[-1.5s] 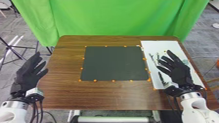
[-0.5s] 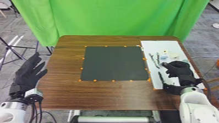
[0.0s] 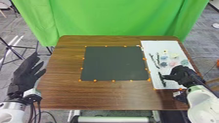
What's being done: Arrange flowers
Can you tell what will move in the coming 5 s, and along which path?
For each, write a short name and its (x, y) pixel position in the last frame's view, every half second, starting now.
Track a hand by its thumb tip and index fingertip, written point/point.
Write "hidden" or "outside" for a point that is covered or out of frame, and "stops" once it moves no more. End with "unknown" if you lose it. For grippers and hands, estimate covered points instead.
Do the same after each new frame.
straight dark green leafy stem: (162, 79) (162, 79) (162, 79) (162, 79) (160, 80) (149, 75) (129, 60) (108, 61) (99, 68) (95, 72) (95, 72)
left black-gloved robot hand: (46, 70)/(37, 53) (46, 70)/(37, 52) (46, 69)/(37, 52) (46, 69)/(37, 52) (43, 70)/(35, 52) (39, 71)/(32, 53) (36, 76)/(31, 57) (39, 77)/(36, 60) (44, 76)/(42, 58) (47, 75)/(46, 58) (48, 74)/(47, 57)
right black-gloved robot hand: (162, 77)/(171, 73) (160, 80)/(169, 75) (159, 82)/(168, 76) (159, 83)/(164, 77) (156, 83)/(159, 79) (146, 77)/(149, 74) (127, 63)/(129, 59) (107, 65)/(108, 60) (98, 73)/(99, 68) (94, 76)/(95, 71) (93, 76)/(95, 71)

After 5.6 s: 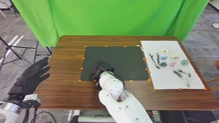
light green branching sprig: (183, 77) (183, 77) (183, 77) (183, 77) (183, 77) (183, 77) (184, 76) (184, 73) (167, 66) (140, 56) (119, 62)
left black-gloved robot hand: (49, 74)/(48, 57) (47, 76)/(44, 59) (44, 78)/(41, 61) (43, 78)/(40, 61) (43, 78)/(39, 61) (43, 78)/(39, 61) (43, 78)/(39, 61) (43, 78)/(39, 60) (43, 78)/(39, 60) (44, 78)/(40, 60) (46, 77)/(43, 60)
right black-gloved robot hand: (93, 77)/(94, 71) (116, 66)/(121, 60) (138, 55)/(148, 48) (172, 66)/(184, 60) (181, 77)/(193, 72) (183, 82)/(190, 78) (183, 82)/(186, 78) (181, 78)/(184, 75) (165, 71)/(168, 68) (139, 62)/(141, 58) (118, 68)/(120, 64)

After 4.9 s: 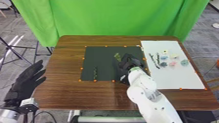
light green branching sprig: (120, 61) (114, 68) (114, 70) stops
forked dark green stem: (155, 60) (155, 60) (155, 60) (155, 60) (155, 60) (155, 60) (156, 60) (156, 60) (155, 61) (149, 58) (142, 62)
right black-gloved robot hand: (119, 66)/(122, 62) (112, 74)/(114, 69) (112, 76)/(114, 71) (112, 75)/(114, 71) (116, 72)/(121, 67) (138, 63)/(147, 57) (152, 62)/(161, 57) (152, 65)/(158, 60) (153, 66)/(155, 62) (149, 64)/(152, 60) (142, 68)/(144, 63)

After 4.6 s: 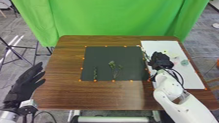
forked dark green stem: (148, 58) (140, 63) (133, 68) (129, 69) stops
dark blue succulent flower: hidden hidden (165, 66) (165, 66) hidden hidden (165, 66) hidden hidden (115, 49) (97, 63)
left black-gloved robot hand: (45, 80)/(42, 63) (45, 80)/(42, 63) (46, 80)/(43, 63) (46, 80)/(43, 63) (45, 80)/(42, 63) (45, 80)/(42, 62) (44, 79)/(41, 62) (42, 78)/(39, 61) (39, 75)/(36, 58) stops
right black-gloved robot hand: (148, 64)/(151, 59) (140, 69)/(143, 64) (132, 73)/(134, 68) (130, 73)/(134, 68) (142, 65)/(149, 59) (155, 63)/(161, 56) (161, 67)/(165, 60) (160, 68)/(163, 63) (149, 62)/(152, 56) (120, 55)/(120, 48) (97, 67)/(95, 59)

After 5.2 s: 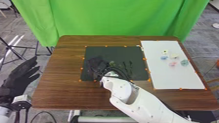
dark blue succulent flower: (90, 70) (85, 70) (85, 71) (85, 73) stops
pink flower: (173, 64) (173, 64) (173, 64) (173, 64) (173, 64) (173, 64) hidden hidden hidden hidden (126, 48)
left black-gloved robot hand: (40, 74)/(37, 57) (42, 73)/(40, 56) (43, 73)/(41, 56) (43, 73)/(42, 56) (42, 75)/(39, 58) (39, 78)/(36, 60) (38, 79)/(35, 61) (38, 79)/(34, 61) stops
right black-gloved robot hand: (90, 74)/(88, 66) (85, 73)/(82, 66) (84, 74)/(82, 66) (84, 75)/(82, 67) (86, 71)/(85, 61) (124, 56)/(127, 45) (160, 59)/(165, 48) (172, 64)/(177, 54) (170, 67)/(175, 59) (155, 62)/(158, 54) (136, 55)/(137, 47)

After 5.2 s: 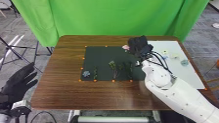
pink flower: (126, 48) (100, 54) (94, 61) (96, 59) (96, 60) (96, 61) stops
left black-gloved robot hand: (37, 81)/(34, 63) (38, 81)/(34, 63) (40, 79)/(36, 61) (41, 78)/(37, 61) (41, 78)/(37, 61) (41, 78)/(38, 61) (41, 78)/(38, 61) (41, 79)/(38, 61) (41, 80)/(37, 62) (40, 81)/(37, 64) (41, 82)/(37, 64)
right black-gloved robot hand: (128, 52)/(129, 44) (102, 57)/(101, 49) (95, 64)/(93, 57) (97, 62)/(95, 54) (97, 62)/(95, 55) (97, 63)/(95, 55) (97, 63)/(95, 54) (96, 63)/(95, 52) (100, 57)/(99, 45) (129, 45)/(132, 32) (170, 54)/(179, 41)

